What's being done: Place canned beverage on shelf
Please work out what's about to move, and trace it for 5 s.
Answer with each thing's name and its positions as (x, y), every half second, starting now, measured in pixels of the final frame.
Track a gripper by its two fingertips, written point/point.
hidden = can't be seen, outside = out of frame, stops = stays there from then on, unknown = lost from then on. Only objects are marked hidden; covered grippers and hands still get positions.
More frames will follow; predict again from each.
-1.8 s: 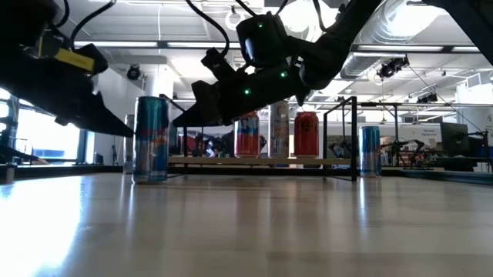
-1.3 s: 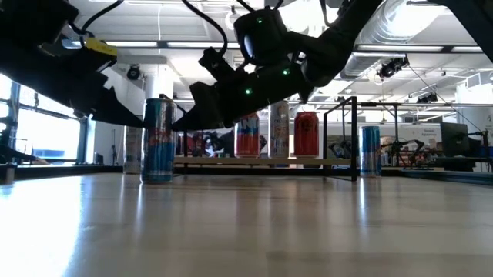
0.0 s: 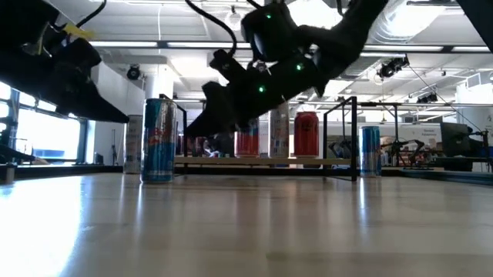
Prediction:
blue Red Bull can: (158, 141) (158, 141) (158, 141) (158, 141) (160, 141) (162, 133) (177, 93) (196, 102) (205, 116) (207, 125) (208, 129)
robot's left gripper: (129, 119)/(129, 119) (131, 111)/(131, 111) (134, 110)/(134, 110) (137, 103)/(137, 103) stops
robot's right gripper: (186, 134)/(192, 134) (162, 88)/(181, 95) (153, 92)/(171, 101) (151, 91)/(170, 101) (151, 103)/(169, 113) (155, 106)/(166, 112) (169, 58)/(178, 65) (195, 77)/(202, 81) (201, 95)/(208, 98) (201, 104)/(209, 106) (202, 106)/(212, 108)

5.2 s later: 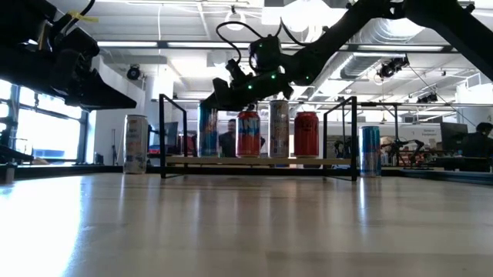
robot's left gripper: (136, 104)/(136, 104) (136, 104)/(136, 104) (136, 104)/(136, 104) (138, 101)/(138, 101) (138, 102)/(138, 102) (137, 103)/(137, 103) (137, 104)/(137, 104) (136, 105)/(136, 105) (137, 96)/(137, 96) (142, 86)/(142, 86) (147, 76)/(147, 76)
robot's right gripper: (201, 105)/(211, 108) (201, 104)/(212, 107) (205, 85)/(216, 88) (203, 95)/(204, 95) (190, 117)/(190, 117) (200, 125)/(200, 125) (185, 108)/(185, 108) (188, 105)/(188, 105) (251, 81)/(251, 81) (321, 58)/(321, 58) (324, 61)/(324, 61)

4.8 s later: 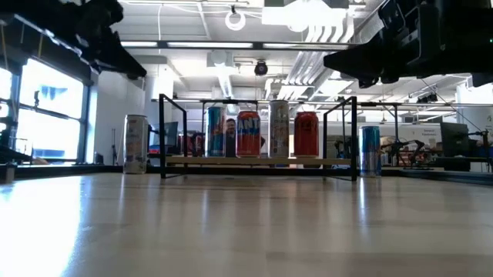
robot's left gripper: (147, 74)/(147, 74) (159, 81)/(159, 81) (157, 78)/(163, 78) (166, 72)/(173, 70) (153, 79)/(157, 78) (129, 102)/(142, 102) (128, 107)/(144, 107) (127, 118)/(142, 118) stops
robot's right gripper: (324, 61)/(324, 61) (326, 62)/(326, 62) (314, 48)/(314, 48) (307, 75)/(307, 75) (310, 79)/(310, 79) (315, 82)/(315, 82) (317, 84)/(317, 84) stops

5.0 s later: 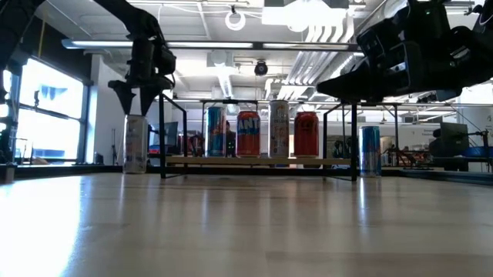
white Celsius Tropical Vibe can: (136, 144) (136, 144) (137, 144) (138, 141) (130, 117) (146, 77) (150, 56) (148, 48) (156, 70) (173, 102) (195, 120)
black-framed wooden shelf: (258, 140) (258, 140) (258, 140) (258, 140) (258, 140) (260, 140) (272, 137) stops
robot's left gripper: (126, 115)/(141, 115) (126, 118)/(141, 118) (130, 120)/(145, 120) (131, 119)/(143, 119) (125, 93)/(138, 91) (133, 51)/(147, 44) (136, 34)/(150, 23) (128, 16)/outside (127, 21)/(143, 6) (167, 76)/(185, 63) (191, 85)/(211, 74)
robot's right gripper: (317, 88)/(317, 88) (318, 89)/(318, 89) (319, 89)/(319, 89) (319, 89)/(319, 89) (318, 90)/(318, 90) (317, 92)/(317, 92) (315, 90)/(315, 90) (304, 78)/(304, 78) (309, 78)/(309, 78) stops

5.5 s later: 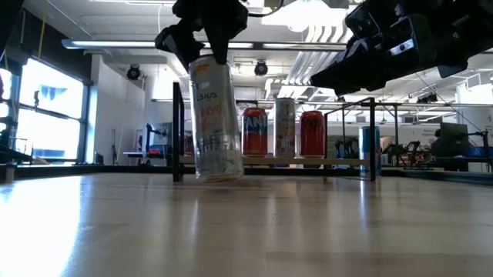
robot's left gripper: (198, 81)/(218, 67) (198, 82)/(220, 67) (196, 74)/(223, 52) (189, 50)/(207, 33) (190, 68)/(191, 66) (192, 62)/(192, 62) (186, 86)/(186, 86) (185, 97)/(185, 97) (180, 95)/(180, 95) (167, 98)/(167, 98) (176, 110)/(176, 110)
robot's right gripper: (311, 81)/(311, 81) (311, 81)/(311, 81) (312, 82)/(312, 82) (312, 84)/(312, 84) (307, 86)/(307, 86) (293, 84)/(293, 84) (289, 83)/(289, 83) (289, 91)/(289, 91) (292, 102)/(292, 102) (291, 98)/(291, 98) (289, 107)/(289, 107)

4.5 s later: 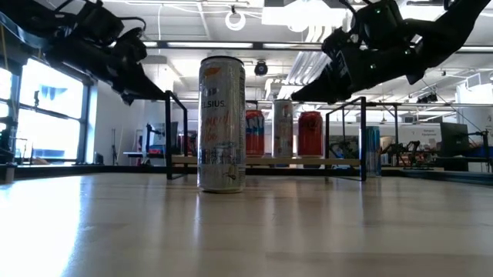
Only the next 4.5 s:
white Celsius Tropical Vibe can: (222, 124) (222, 124) (222, 124) (222, 124) (222, 124) (222, 124) (222, 124) (221, 124) (218, 124) (239, 97)
robot's left gripper: (167, 98)/(167, 98) (176, 110)/(176, 110) (172, 108)/(172, 108) (166, 110)/(166, 110) (164, 88)/(164, 88) (153, 78)/(153, 78) (145, 73)/(145, 73) (146, 74)/(146, 74) (150, 76)/(150, 76) (150, 77)/(150, 77)
robot's right gripper: (291, 98)/(291, 98) (289, 107)/(289, 107) (290, 109)/(290, 109) (281, 97)/(281, 97) (282, 77)/(283, 78) (232, 38)/(259, 60) (200, 48)/(238, 67) (194, 58)/(232, 78) (195, 78)/(224, 91) (204, 47)/(223, 58)

